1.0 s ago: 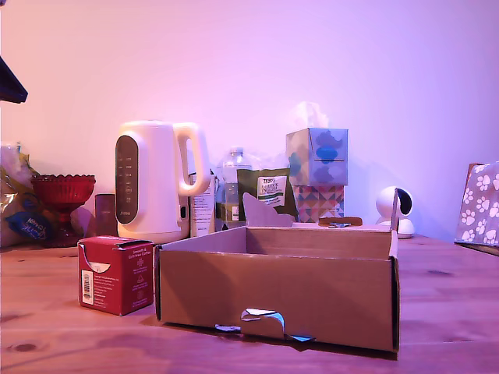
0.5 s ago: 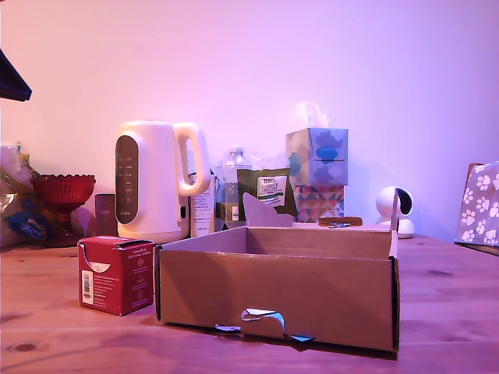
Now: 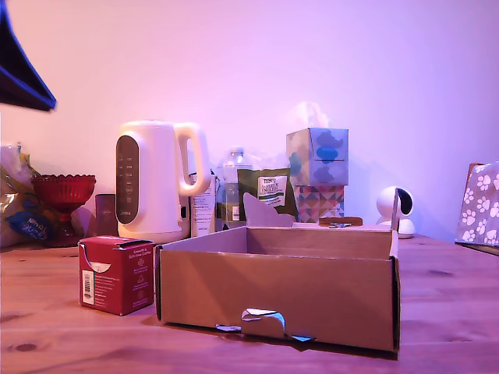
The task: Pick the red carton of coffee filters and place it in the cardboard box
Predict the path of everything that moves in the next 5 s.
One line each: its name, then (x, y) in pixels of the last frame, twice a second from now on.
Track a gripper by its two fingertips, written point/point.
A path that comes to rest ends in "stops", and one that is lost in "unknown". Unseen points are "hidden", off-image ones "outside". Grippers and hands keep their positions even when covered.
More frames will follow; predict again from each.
red coffee filter carton: (115, 275) (115, 275) (115, 275) (115, 275) (115, 275) (114, 275) (109, 268) (100, 251) (108, 229) (187, 185) (266, 141)
black robot gripper: (51, 110)/(55, 104) (73, 170)/(77, 165) (84, 186)/(134, 163) (88, 211)/(150, 186) (90, 249)/(151, 223) (93, 268)/(149, 242) (87, 262)/(139, 244) (77, 235)/(127, 233) (84, 205)/(132, 216) (161, 167)/(205, 174) (237, 128)/(279, 132)

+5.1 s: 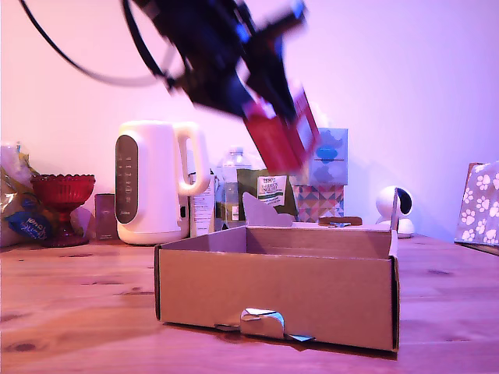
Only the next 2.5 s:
red coffee filter carton: (281, 132) (295, 171) (292, 215) (282, 235) (273, 255) (267, 267)
black robot gripper: (253, 121)/(293, 123) (264, 152)/(306, 159) (257, 196)/(303, 209) (237, 170)/(269, 180) (218, 145)/(236, 151) (206, 129)/(215, 133)

